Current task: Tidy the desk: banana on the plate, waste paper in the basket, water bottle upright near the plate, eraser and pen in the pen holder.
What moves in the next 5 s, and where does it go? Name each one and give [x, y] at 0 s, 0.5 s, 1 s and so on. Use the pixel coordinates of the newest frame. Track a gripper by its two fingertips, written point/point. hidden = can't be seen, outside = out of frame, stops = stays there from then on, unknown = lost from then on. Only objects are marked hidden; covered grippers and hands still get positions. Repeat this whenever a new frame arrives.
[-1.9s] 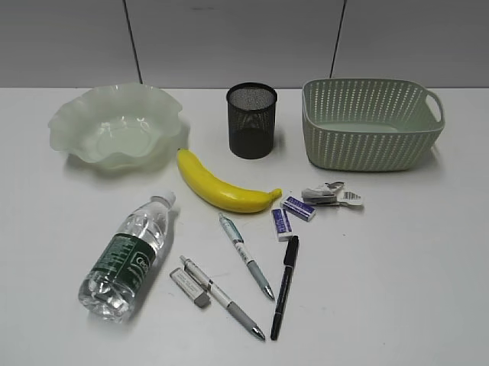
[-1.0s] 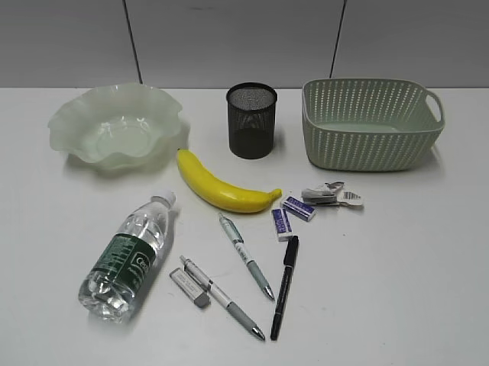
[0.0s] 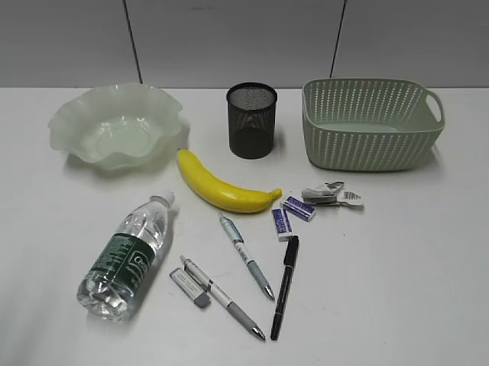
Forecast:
yellow banana: [222, 190] [222, 190] [222, 190] [222, 190] [222, 190] [223, 185] [225, 162] [228, 138] [189, 87] [108, 89] [124, 125]
blue and white eraser: [282, 224] [282, 224] [282, 224] [282, 224] [282, 224] [282, 225] [283, 230] [285, 235] stops
robot's left gripper: outside outside/[0, 49] [151, 117]/[169, 121] [180, 134]/[206, 136] [188, 161]/[217, 154] [188, 178]/[218, 171] [196, 186]/[216, 181] [205, 147]/[225, 142] [158, 42]/[181, 38] [81, 71]/[103, 69] [78, 92]/[114, 83]

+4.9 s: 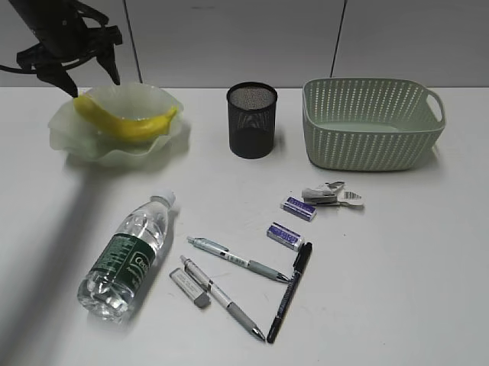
crumpled waste paper: [332, 195] [332, 195] [332, 195] [332, 195] [332, 195] [332, 195] [332, 195] [332, 195] [331, 195] [328, 195] [328, 181]
robot's left gripper: [80, 92]/[116, 82] [53, 13]/[83, 5] outside stops
robot's right gripper: outside outside outside outside outside outside [455, 160]/[468, 132] [362, 201]/[370, 168] [335, 202]/[341, 174] [326, 206]/[331, 182] [328, 185]/[328, 185]

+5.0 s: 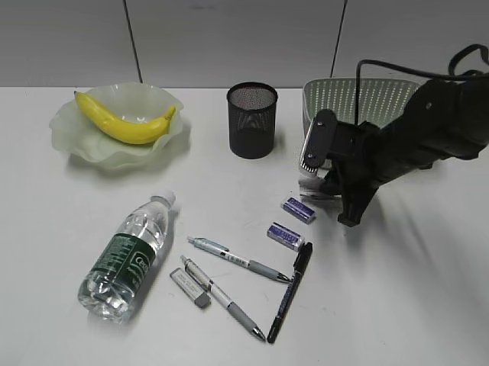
crumpled waste paper: [325, 188] [351, 99] hidden hidden hidden hidden hidden hidden hidden hidden hidden
robot's right gripper: [328, 189]/[328, 189] [343, 76]/[343, 75] [371, 107]/[378, 101] [365, 80]/[401, 66] [431, 58]/[478, 46] [485, 86]/outside [452, 143]/outside [452, 167]/outside [460, 76]/outside [310, 69]/[343, 56] [424, 226]/[454, 197]

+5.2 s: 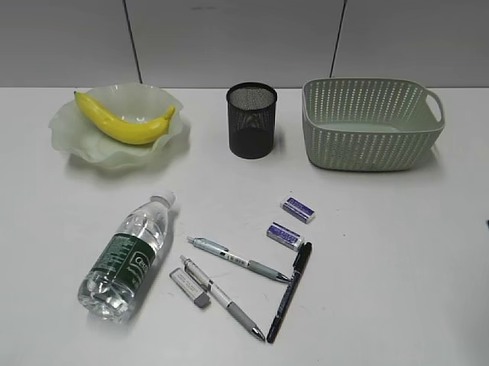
water bottle with green label: [127, 258] [127, 258] [127, 258] [127, 258] [127, 258] [128, 258] [128, 258] [128, 245] [123, 231] [117, 218] [111, 204]
robot's left gripper: outside outside outside outside/[7, 195] [112, 212]/[149, 216] [126, 209]/[165, 220] [138, 226]/[170, 232] [133, 222]/[164, 227] [107, 179]/[137, 184] [88, 174]/[117, 184] [104, 166]/[132, 176]

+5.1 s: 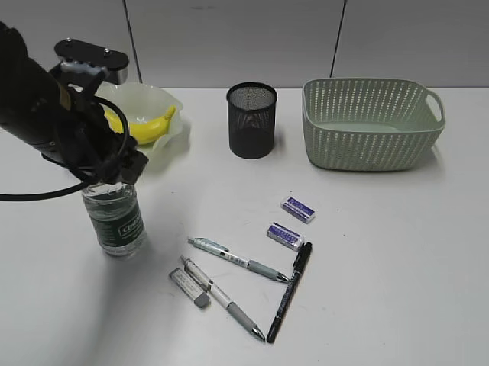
light blue pen: [238, 260] [238, 260] [238, 260] [238, 260] [238, 260] [238, 260] [238, 260] [238, 260] [238, 260] [241, 255] [242, 170]
robot's left gripper: [104, 166]/[133, 176] [68, 145]/[113, 159] outside outside stops
robot's right gripper: outside outside outside outside outside [431, 197]/[470, 184] [307, 164]/[331, 146] [238, 239]/[248, 212] [226, 264]/[237, 240] [228, 260]/[233, 249] [215, 152]/[220, 147]

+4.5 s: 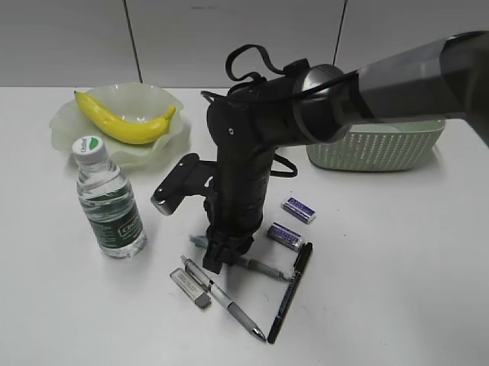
light blue pen: [241, 259] [242, 173] [243, 88] [247, 56] [254, 92] [258, 112] stops
robot's left gripper: outside outside outside outside outside outside outside outside outside/[27, 130] [221, 167]/[253, 173] [266, 265]/[298, 281]
robot's right gripper: [228, 261]/[234, 248] [214, 161]/[220, 155] [244, 6]/[252, 4] [240, 62]/[248, 61] [235, 57]/[268, 52] [323, 96]/[361, 79] outside outside stops

